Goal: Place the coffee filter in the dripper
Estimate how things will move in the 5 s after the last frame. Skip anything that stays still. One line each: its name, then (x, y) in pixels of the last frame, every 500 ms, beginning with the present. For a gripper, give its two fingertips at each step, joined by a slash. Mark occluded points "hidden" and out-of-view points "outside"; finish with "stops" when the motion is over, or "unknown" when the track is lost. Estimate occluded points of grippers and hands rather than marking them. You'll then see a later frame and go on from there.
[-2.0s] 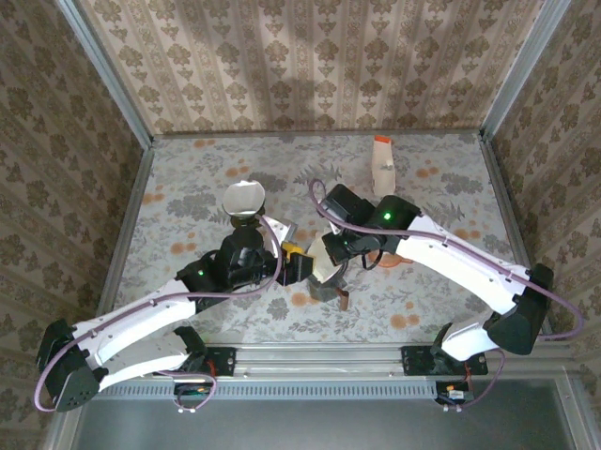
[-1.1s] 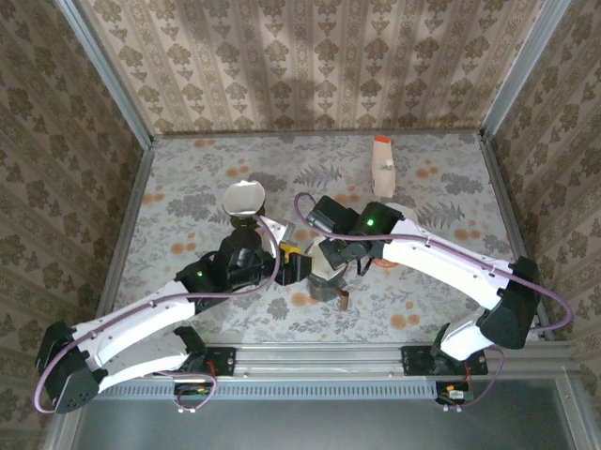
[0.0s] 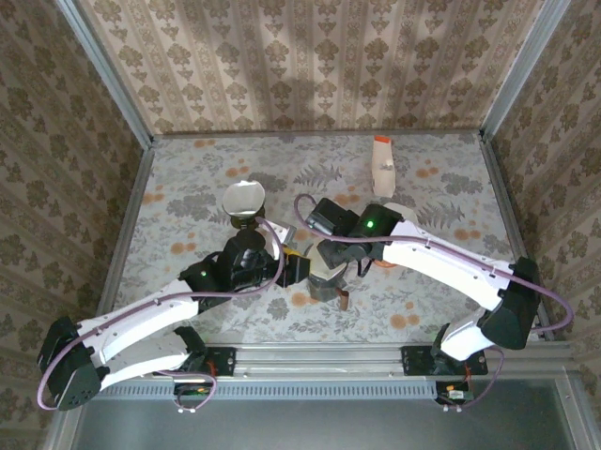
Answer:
robot's right gripper: (331, 252)/(351, 240) (327, 257)/(350, 245) (327, 260)/(350, 249) (327, 263)/(350, 252) (327, 265)/(349, 254) (326, 265)/(349, 254) (325, 261)/(348, 250) (333, 252)/(355, 242) (336, 249)/(357, 239) (323, 246)/(346, 234) (322, 245)/(345, 233)

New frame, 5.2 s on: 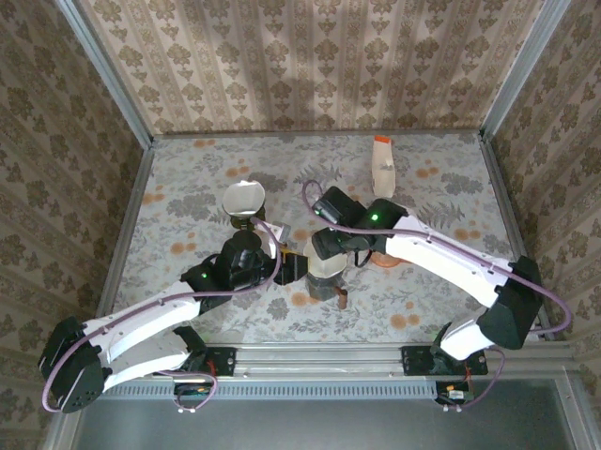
robot's right gripper: (323, 244)/(347, 233) (328, 256)/(352, 245) (328, 255)/(352, 246) (329, 254)/(353, 245) (325, 248)/(348, 238) (324, 247)/(348, 237) (328, 254)/(352, 244) (329, 257)/(353, 247) (328, 262)/(352, 252) stops

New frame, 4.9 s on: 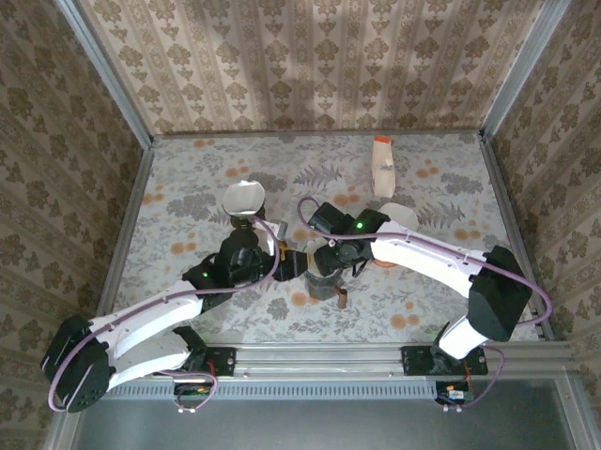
glass carafe with olive dripper: (248, 217) (248, 217) (248, 217) (248, 217) (248, 217) (248, 217) (248, 217) (248, 217) (249, 217) (263, 218) (268, 219)
robot's left gripper: (297, 253)/(309, 257) (297, 253)/(310, 257) (294, 254)/(311, 259) (288, 244)/(311, 251) (240, 209)/(270, 215) (175, 221)/(194, 207) (183, 235)/(205, 217) (205, 230)/(220, 218) (215, 228)/(228, 218) (231, 231)/(244, 222) (213, 225)/(230, 213)
robot's right gripper: (326, 264)/(350, 254) (328, 252)/(352, 242) (336, 238)/(363, 229) (342, 231)/(372, 222) (349, 229)/(382, 220) (352, 233)/(386, 223) (355, 237)/(388, 226) (365, 235)/(400, 225) stops

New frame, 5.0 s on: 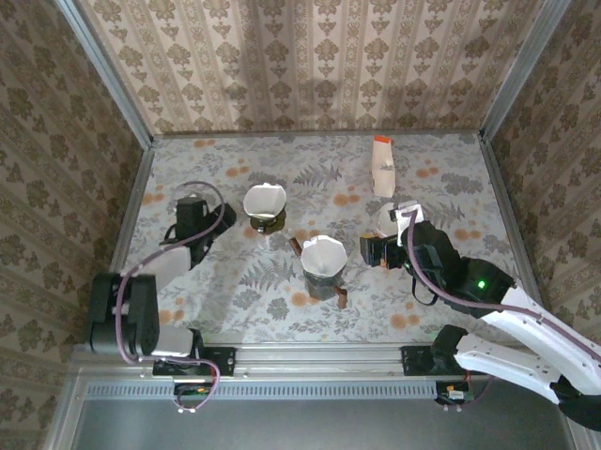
robot's left gripper: (212, 225)/(229, 212) (171, 211)/(204, 202) (172, 224)/(204, 219) (174, 217)/(206, 213) stops
robot's right gripper: (367, 235)/(403, 226) (364, 235)/(402, 225) (373, 229)/(411, 221) (403, 208)/(443, 211) (436, 205)/(472, 212) (420, 204)/(454, 207) (428, 205)/(462, 213) (447, 205)/(466, 231) (430, 238)/(434, 251) (411, 238)/(414, 249) (396, 238)/(400, 248)

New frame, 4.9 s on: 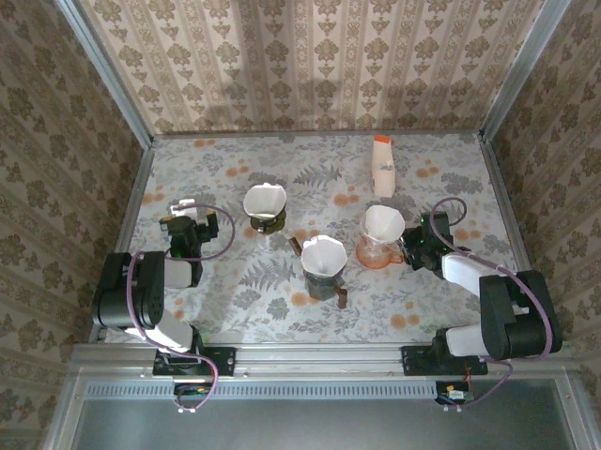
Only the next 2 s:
robot's right gripper: (397, 238)/(401, 248) (432, 213)/(441, 239) (430, 203)/(462, 216) (416, 202)/(450, 208) (407, 205)/(440, 207)

